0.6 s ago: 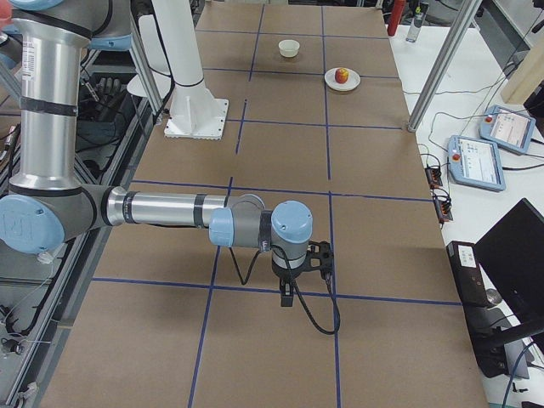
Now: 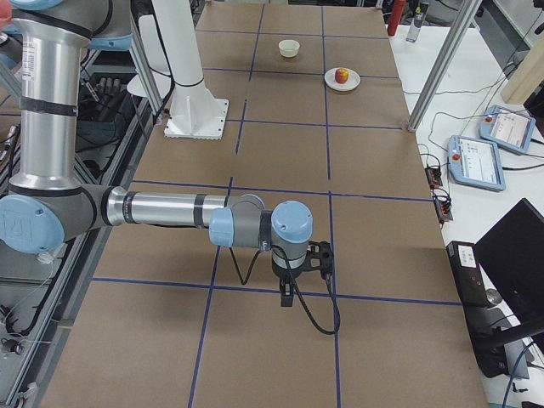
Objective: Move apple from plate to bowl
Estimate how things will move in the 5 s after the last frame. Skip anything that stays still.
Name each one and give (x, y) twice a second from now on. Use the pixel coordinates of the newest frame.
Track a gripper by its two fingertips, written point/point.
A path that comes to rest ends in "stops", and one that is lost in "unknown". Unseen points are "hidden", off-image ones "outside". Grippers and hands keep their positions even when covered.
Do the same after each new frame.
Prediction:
red-yellow apple: (342, 76) (342, 76) (342, 76) (342, 76) (342, 76) (342, 76) (342, 76) (342, 75) (339, 64) (335, 53) (319, 43)
right gripper: outside outside outside (335, 31)/(334, 25) (342, 54)/(341, 47) (347, 72)/(345, 66) (343, 78)/(342, 72) (343, 79)/(342, 72) (341, 67)/(339, 61) (337, 56)/(336, 49) (320, 46)/(319, 39)

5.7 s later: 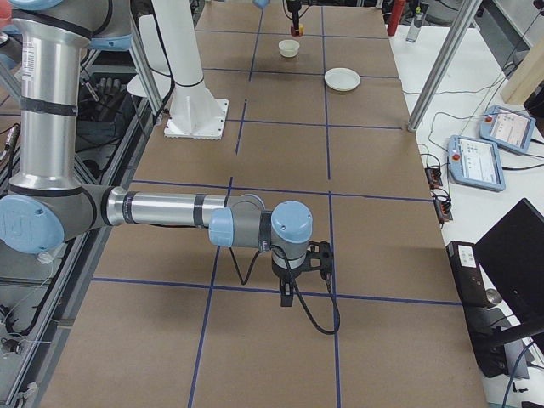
red-yellow apple: (297, 30) (294, 35) (292, 40) (289, 46) stops
right gripper: (297, 31)/(296, 25) (294, 37)/(294, 31) (292, 43)/(292, 37) (290, 48)/(290, 42) (291, 47)/(290, 40) (293, 34)/(292, 27) outside outside outside outside outside

